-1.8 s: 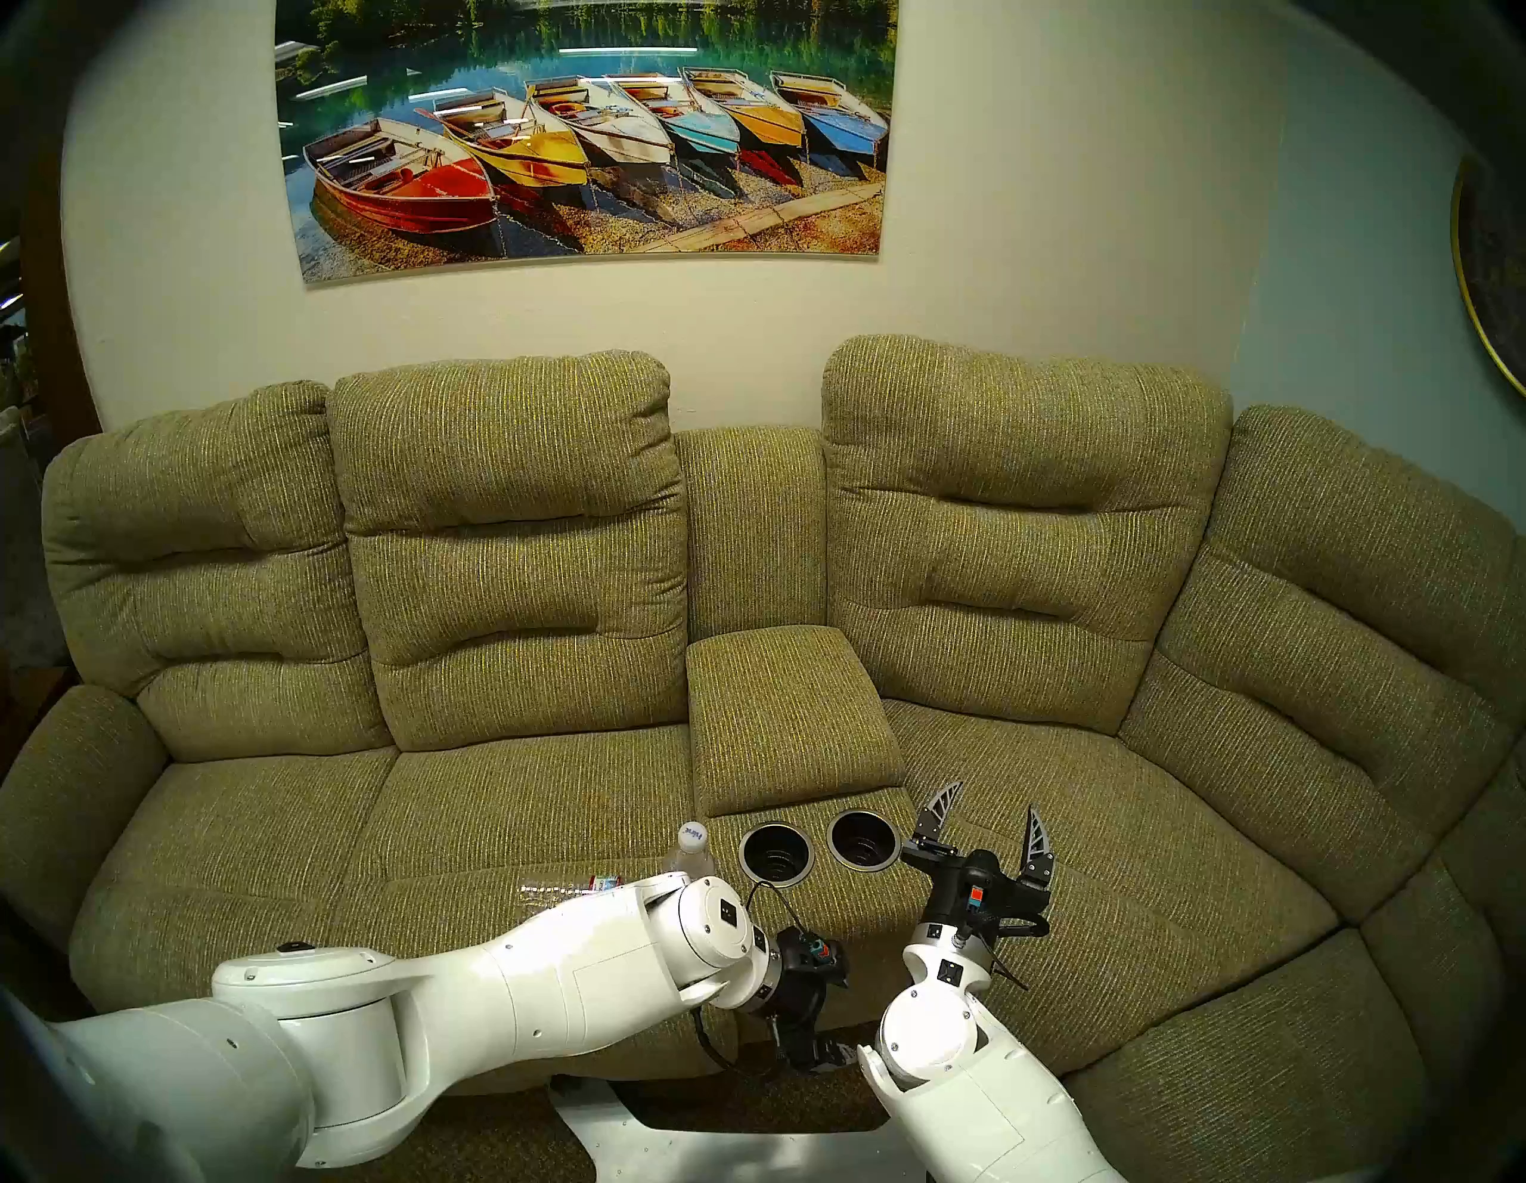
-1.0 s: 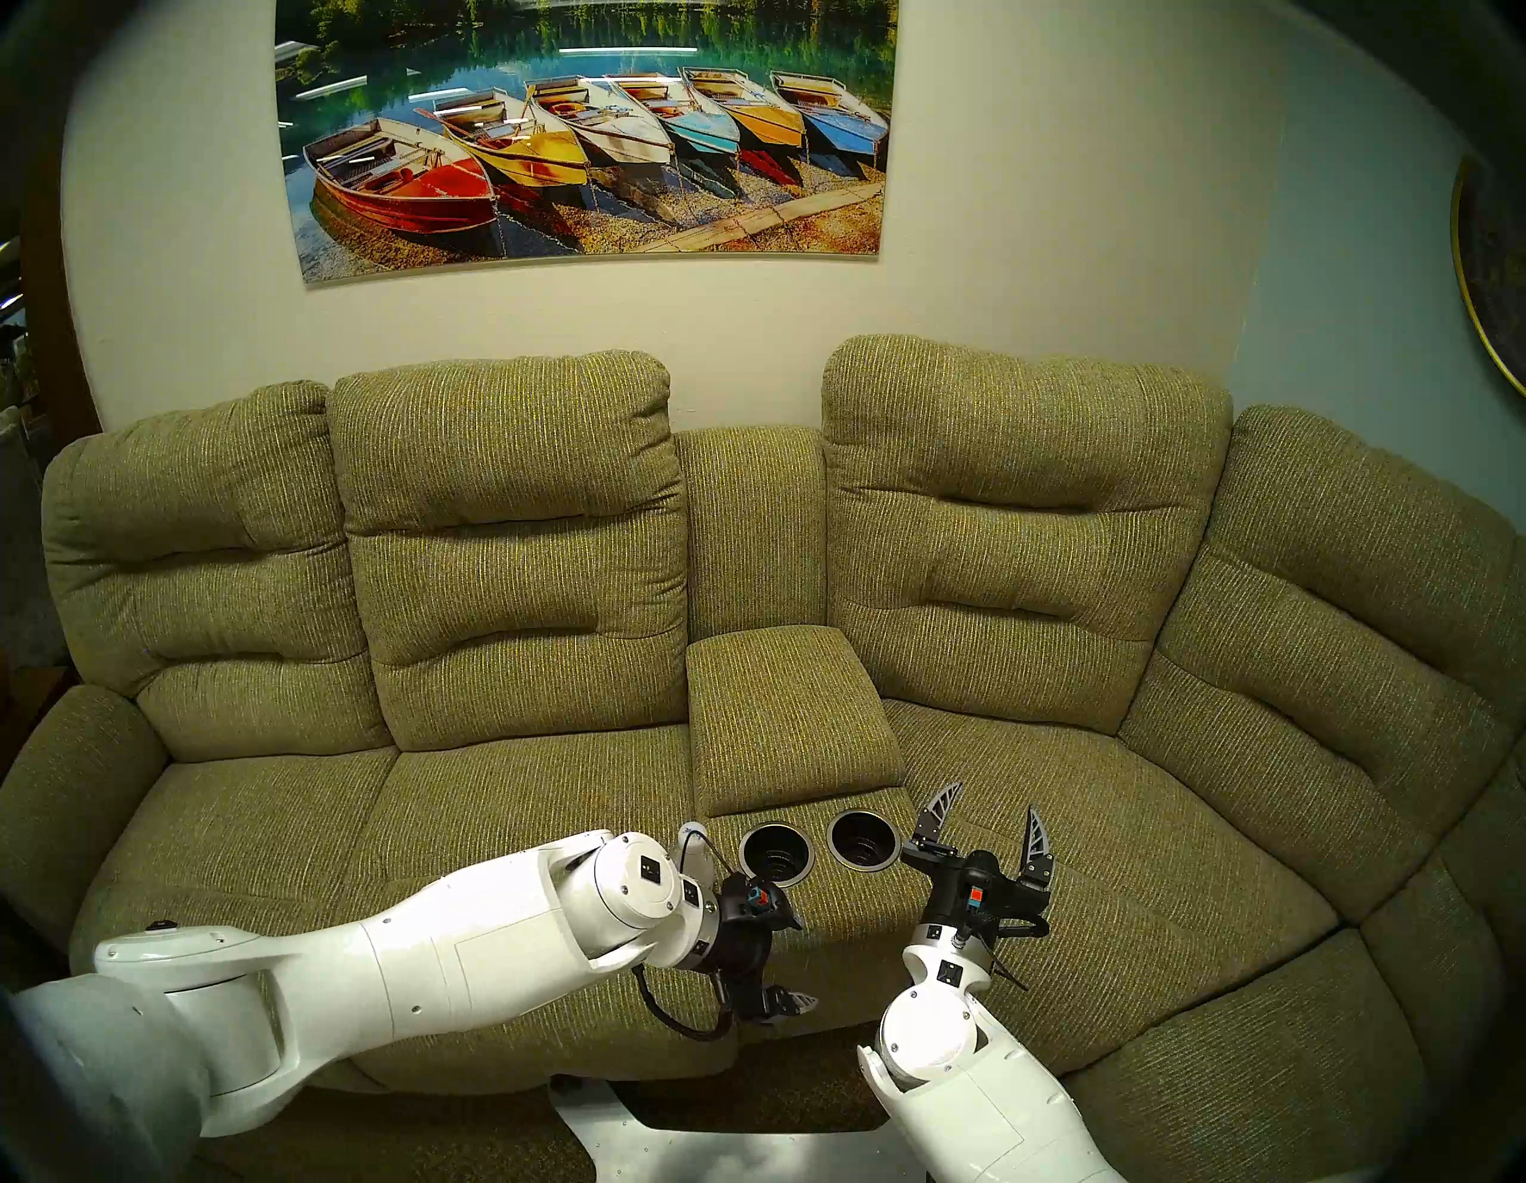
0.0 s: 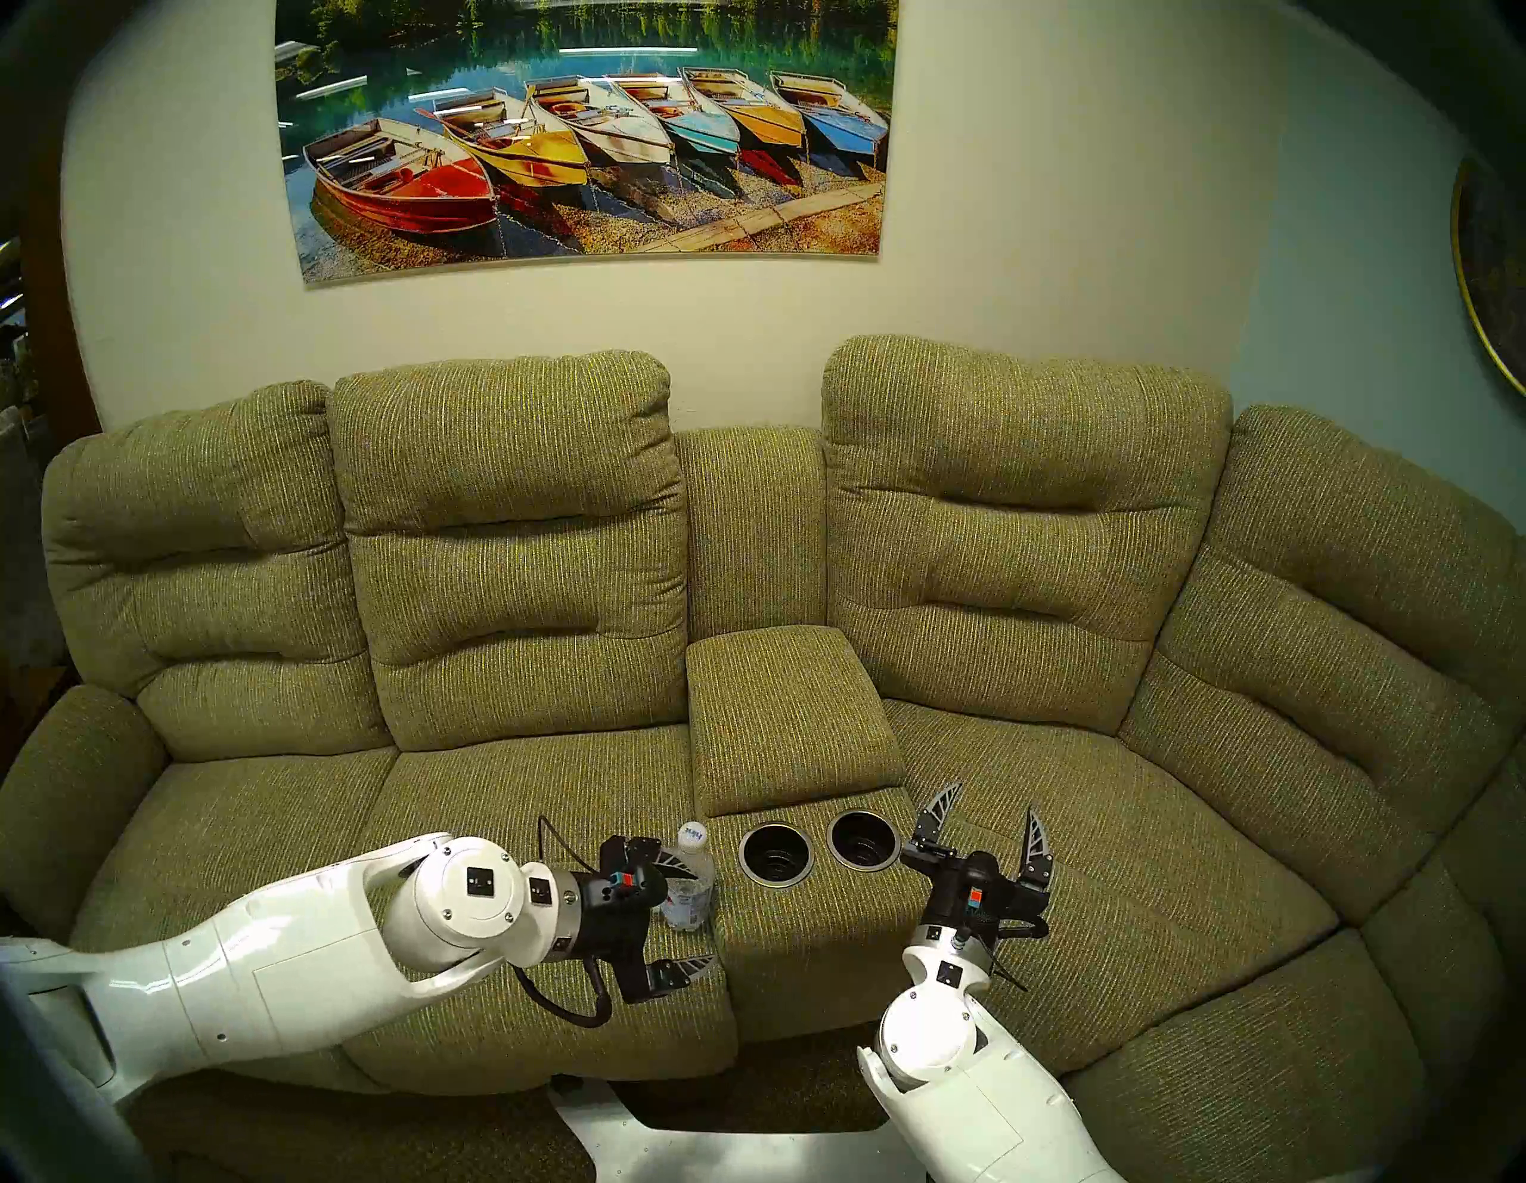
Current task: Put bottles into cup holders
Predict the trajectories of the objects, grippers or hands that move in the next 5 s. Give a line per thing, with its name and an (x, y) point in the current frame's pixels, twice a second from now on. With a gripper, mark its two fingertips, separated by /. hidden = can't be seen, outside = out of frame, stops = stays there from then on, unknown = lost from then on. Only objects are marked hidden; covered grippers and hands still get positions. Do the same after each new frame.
clear bottle with large white cap: (687, 880) (687, 880) (687, 880) (687, 880) (689, 879) (692, 876) (716, 854) (753, 818) (798, 781) (856, 765) (897, 767)
robot's left gripper: (695, 879)/(714, 954) (634, 875)/(658, 945) (640, 873)/(658, 940) (659, 849)/(673, 912) (692, 837)/(705, 897) (714, 821)/(730, 877) (741, 851)/(744, 875) (778, 823)/(778, 847) (845, 757)/(847, 780) (904, 729)/(907, 753) (954, 745)/(955, 770)
robot's right gripper: (1027, 808)/(957, 784) (1027, 808)/(957, 783) (1026, 808)/(957, 784) (1026, 809)/(957, 785) (1025, 809)/(956, 786) (1025, 810)/(956, 786) (1035, 811)/(967, 785) (1012, 839)/(943, 813) (1007, 871)/(933, 851) (957, 854)/(884, 843) (932, 848)/(862, 835)

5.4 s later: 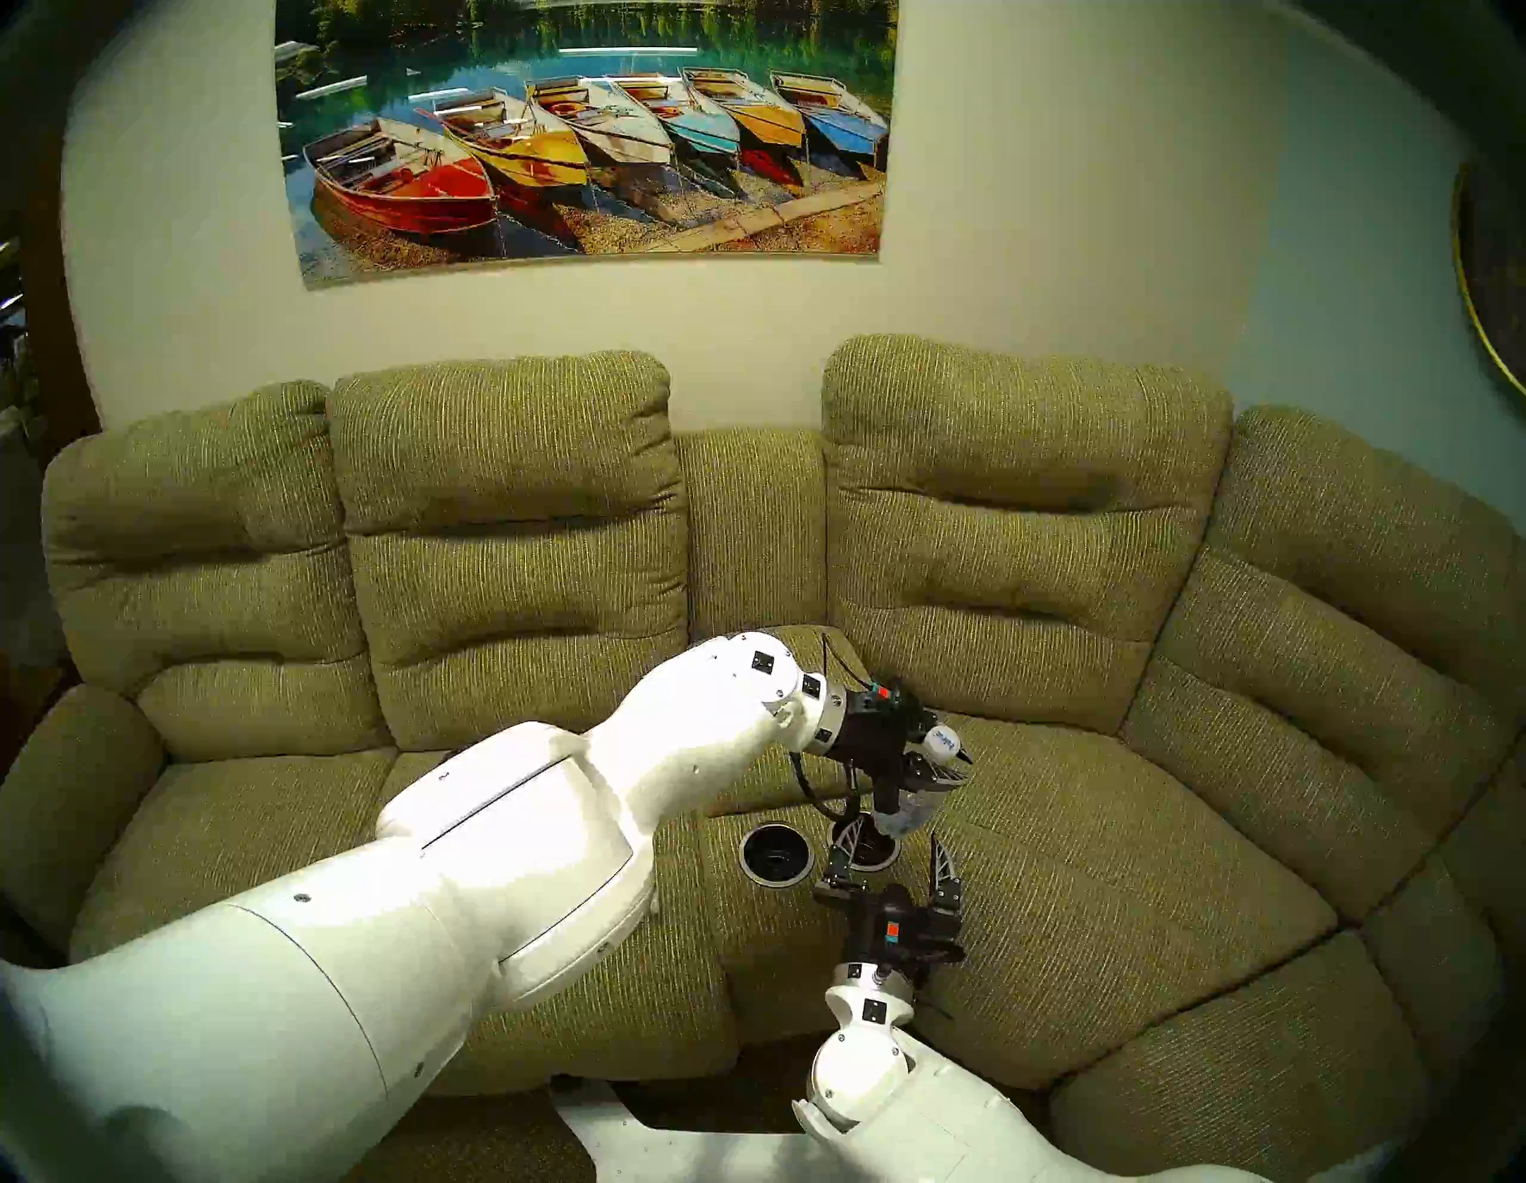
clear bottle with large white cap: (916, 782) (923, 806) (920, 814) (901, 815) (899, 811) (897, 807) (887, 804) (875, 801) stops
robot's left gripper: (975, 760)/(976, 785) (985, 785)/(985, 809) (979, 792)/(978, 816) (985, 779)/(984, 815) (985, 772)/(984, 810) (993, 750)/(989, 818) (949, 751)/(944, 818) (905, 747)/(908, 812) (868, 690)/(878, 755) (833, 725)/(845, 788) (801, 757)/(813, 821)
robot's right gripper: (931, 832)/(863, 814) (952, 821)/(887, 797) (930, 799)/(887, 787) (924, 806)/(885, 794) (929, 795)/(892, 783) (915, 798)/(879, 787) (915, 790)/(880, 779) (896, 801)/(862, 791) (889, 808)/(856, 799) (888, 801)/(854, 793) (900, 789)/(867, 781)

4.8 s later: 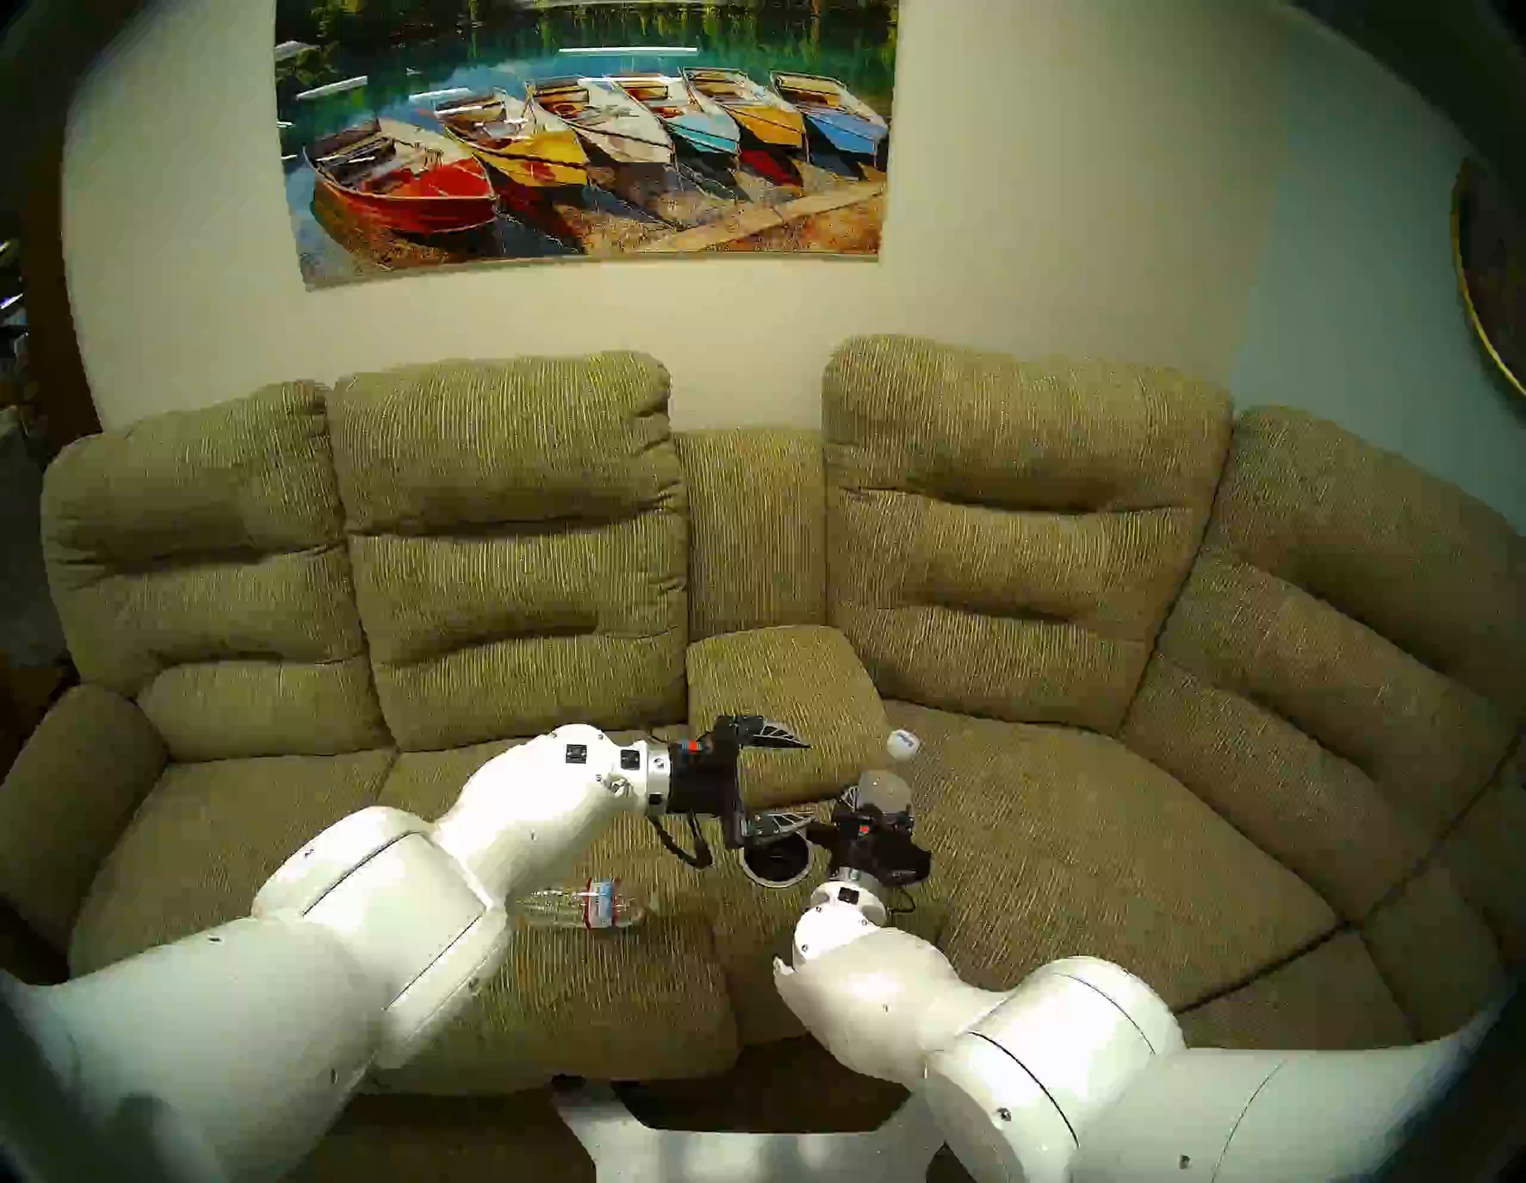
clear bottle with large white cap: (880, 794) (882, 788) (882, 787) (875, 797) (871, 799) (867, 812) stops
robot's left gripper: (808, 749)/(820, 812) (808, 776)/(820, 840) (820, 789)/(833, 855) (821, 787)/(834, 854) (805, 781)/(818, 849) (781, 787)/(794, 854) (782, 799)/(795, 868) (784, 813)/(793, 886) (753, 845)/(754, 915) (727, 898)/(721, 963) (626, 883)/(627, 940)
robot's right gripper: (897, 793)/(864, 785) (897, 785)/(864, 776) (898, 787)/(862, 777) (899, 787)/(860, 775) (902, 784)/(855, 770) (897, 784)/(859, 772) (907, 788)/(854, 769) (960, 759)/(906, 739) (1006, 755)/(952, 733) (1018, 771)/(963, 750) (1022, 766)/(966, 744)

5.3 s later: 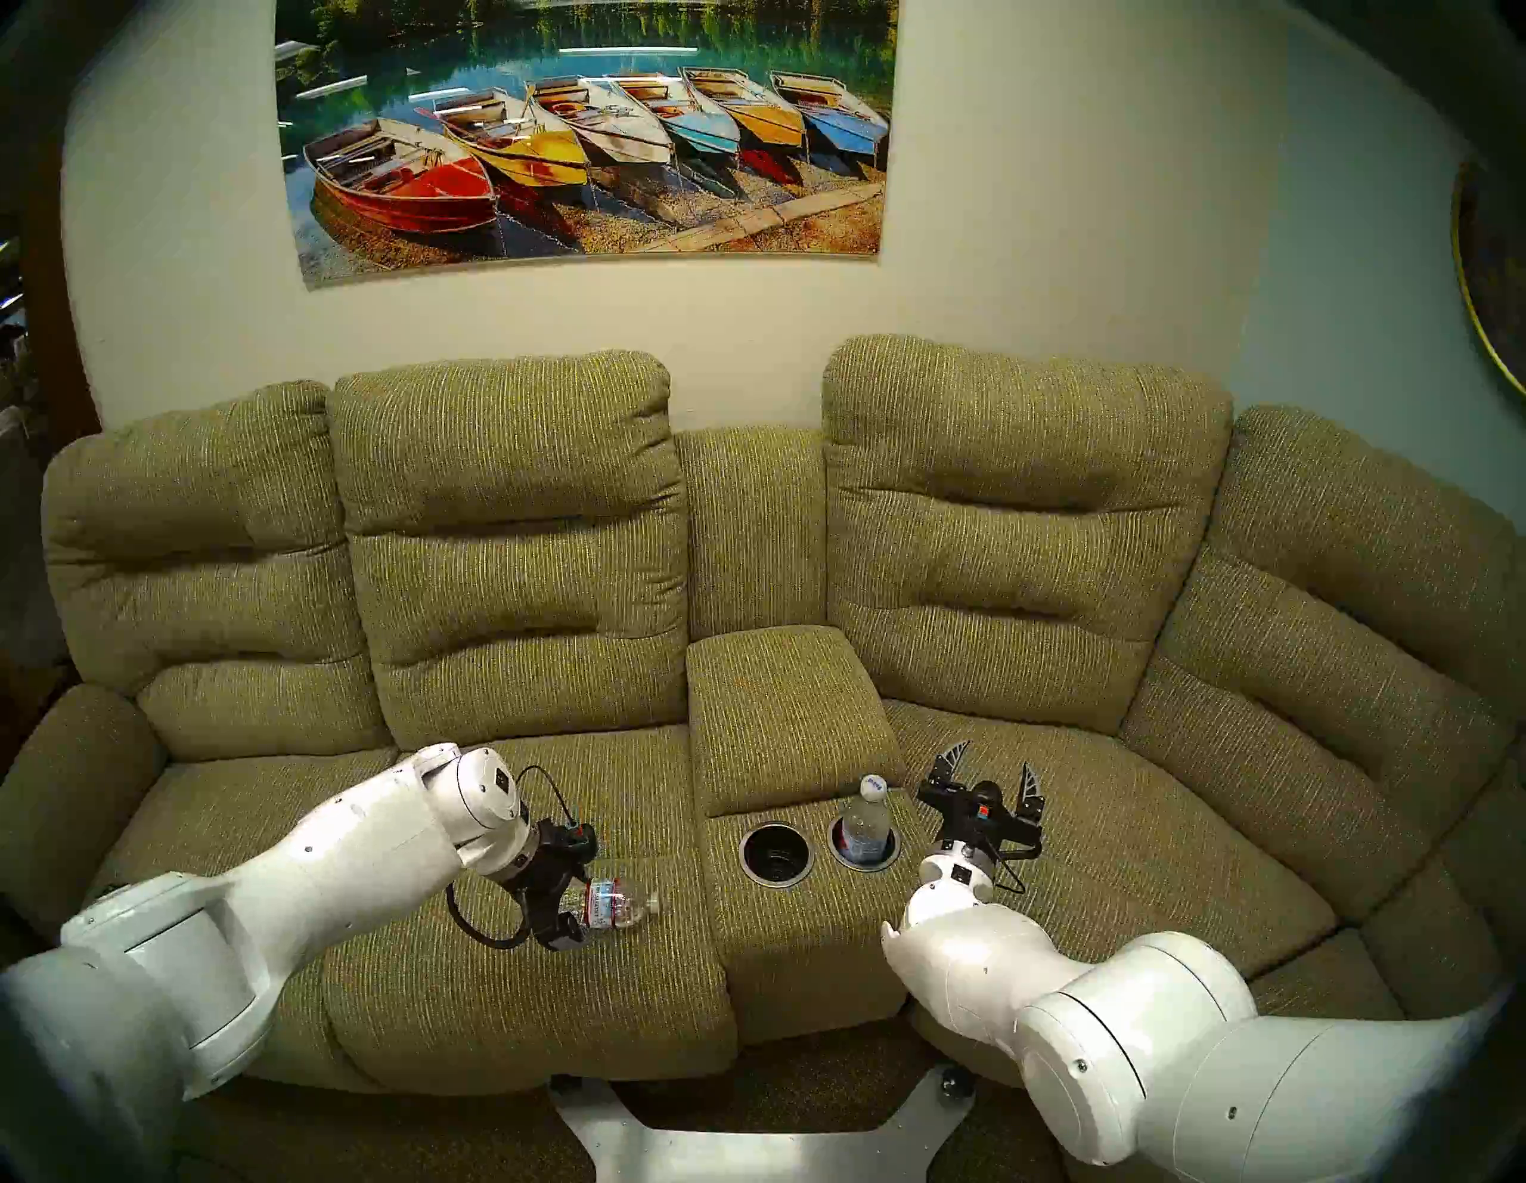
clear bottle with red-blue label: (589, 904) (584, 899) (579, 894) (578, 892) (579, 892) (582, 893) (586, 897) (590, 901) (610, 881) (680, 804) (734, 804)
robot's left gripper: (588, 884)/(594, 940) (537, 897)/(548, 953) (550, 862)/(560, 919) (522, 857)/(531, 913) (516, 865)/(526, 920) (531, 887)/(542, 942) (549, 877)/(563, 931) (576, 881)/(590, 923) (595, 884)/(604, 908) (675, 804)/(687, 825) (734, 802)/(746, 823)

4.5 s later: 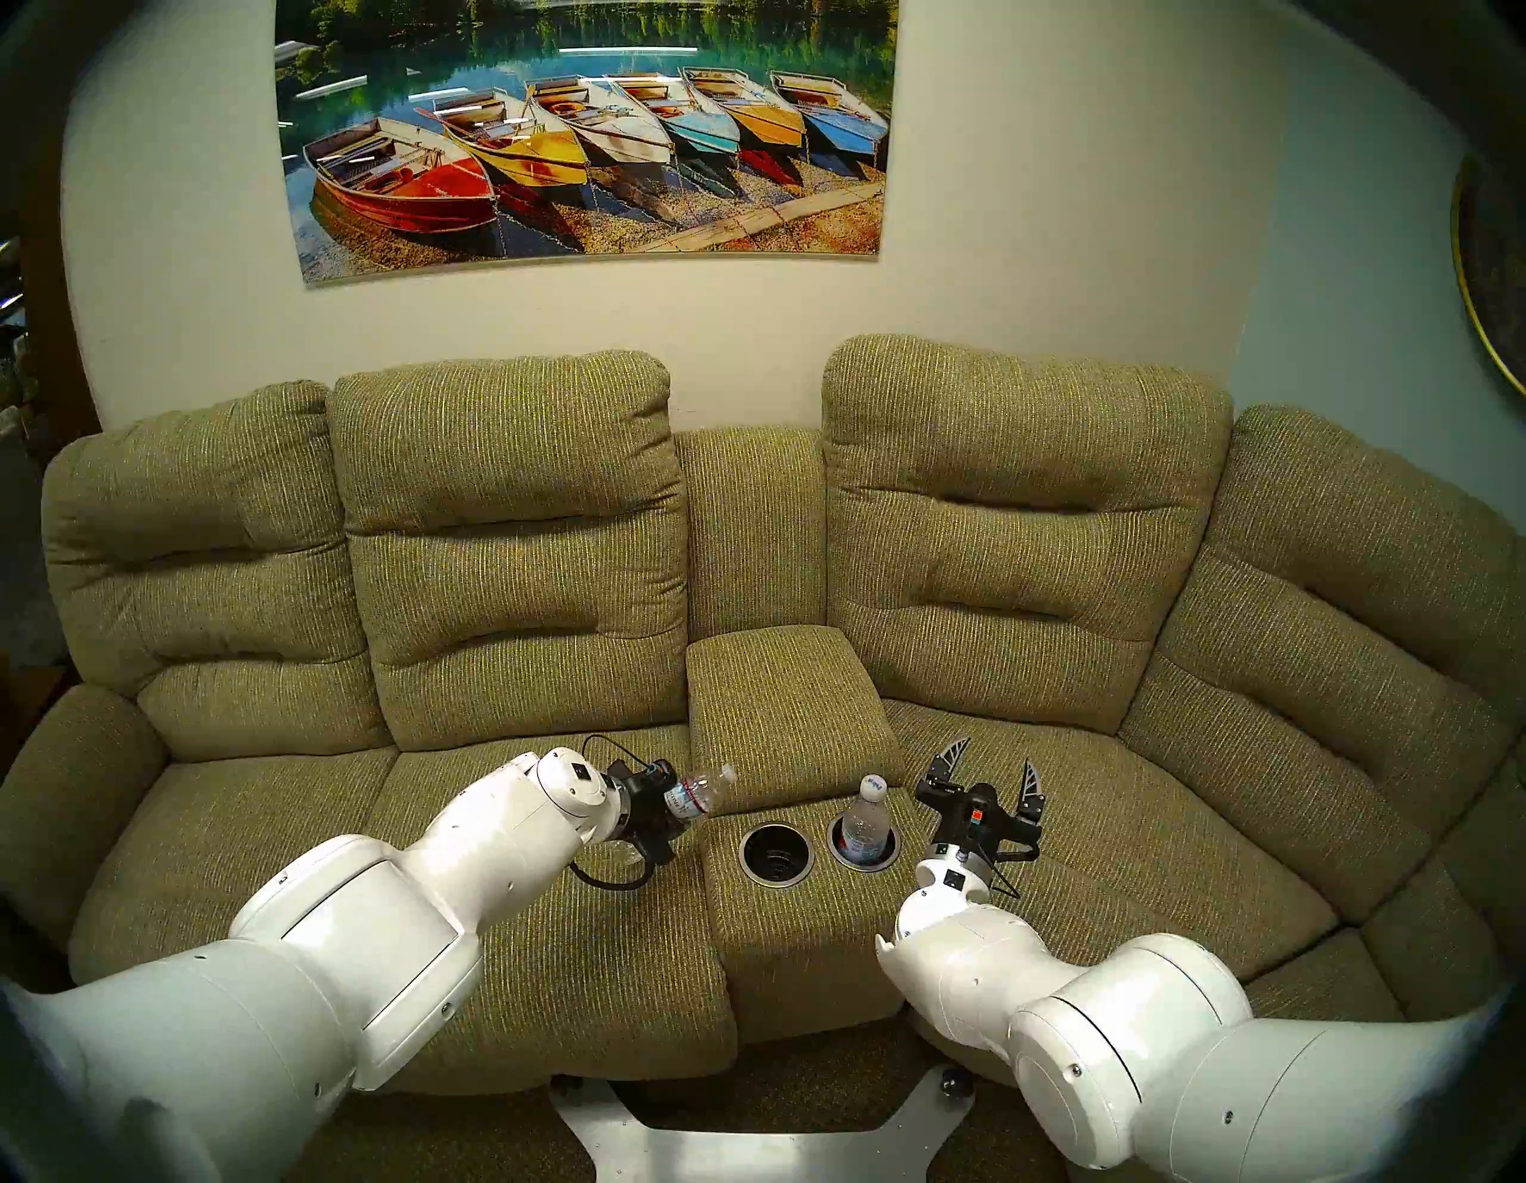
clear bottle with red-blue label: (680, 804) (734, 804) (772, 794) (789, 811) (794, 809) (799, 803) (799, 801) (795, 792) (800, 789) (800, 801) (798, 806)
robot's left gripper: (675, 804)/(687, 825) (734, 802)/(746, 823) (770, 793)/(784, 814) (785, 812)/(801, 831) (786, 810)/(803, 829) (796, 791)/(816, 809) (792, 803)/(812, 821) (783, 786)/(804, 804) (791, 785)/(812, 804) (789, 798)/(812, 817) (782, 800)/(808, 821)

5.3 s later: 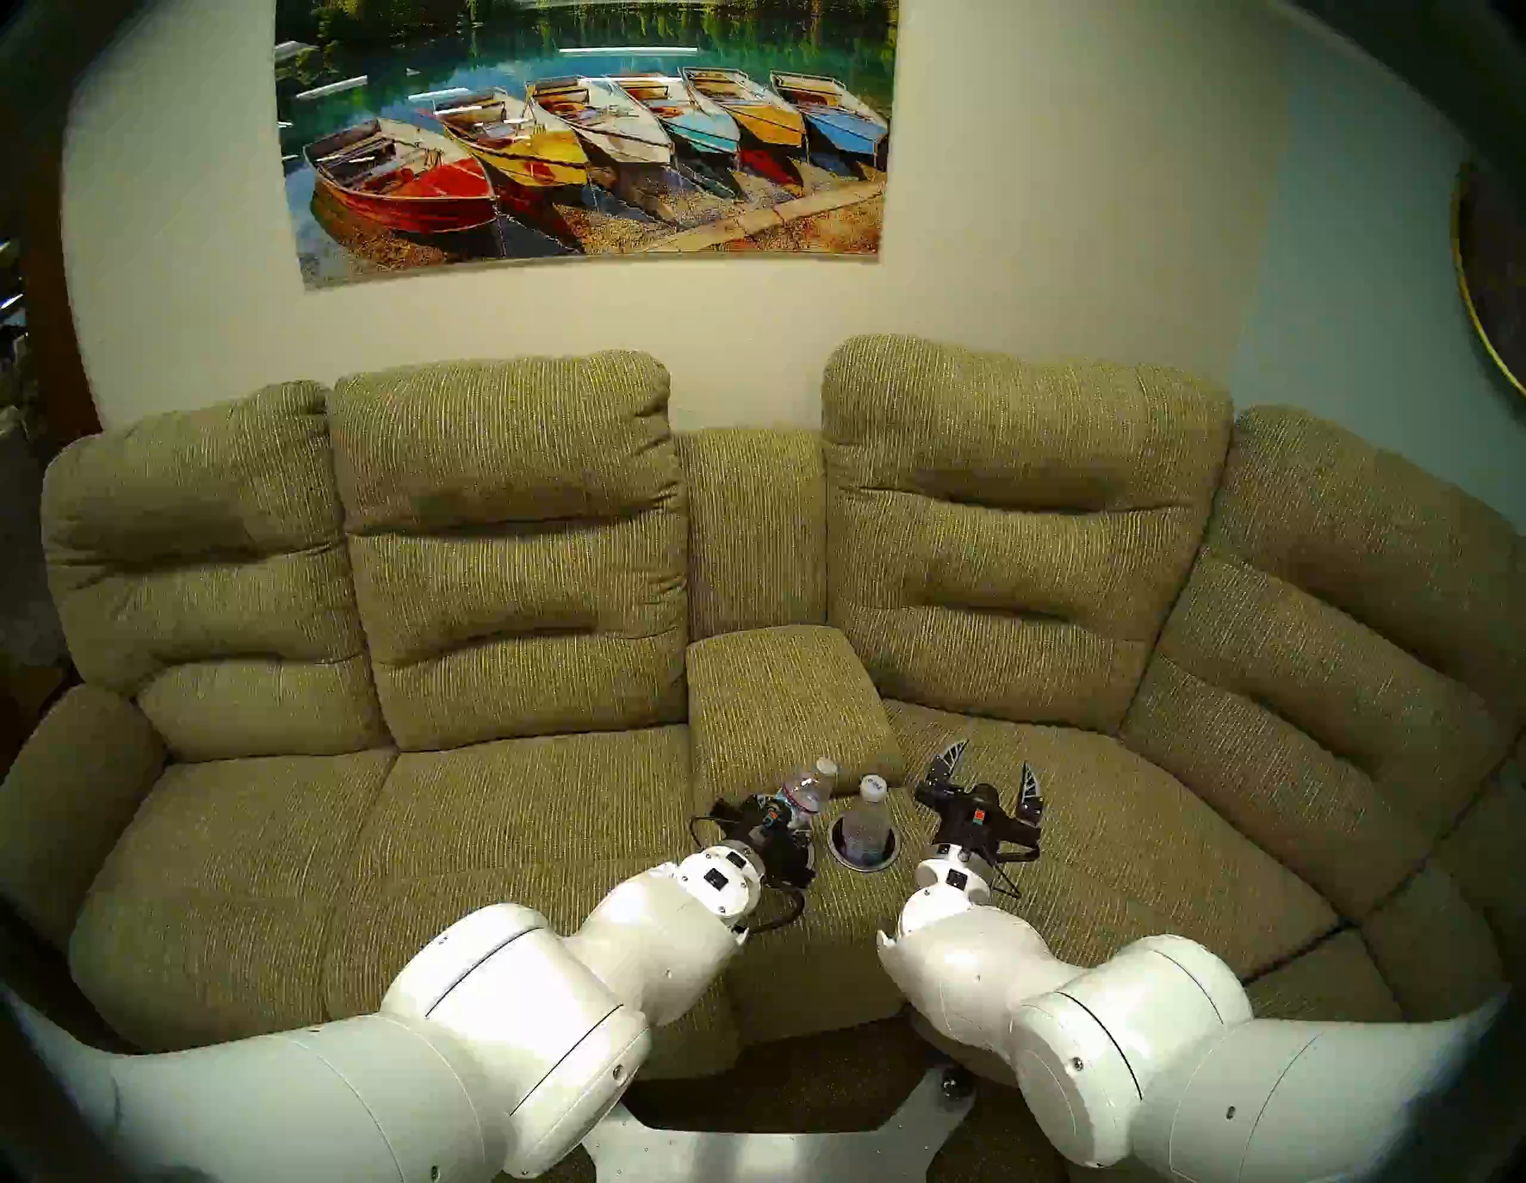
robot's left gripper: (779, 801)/(807, 821) (780, 801)/(805, 820) (781, 802)/(804, 819) (792, 812)/(810, 827) (796, 817)/(815, 833) (777, 809)/(795, 826) (781, 808)/(798, 825) (803, 801)/(819, 819) (810, 807)/(827, 825) (801, 795)/(841, 839) (800, 797)/(840, 841)

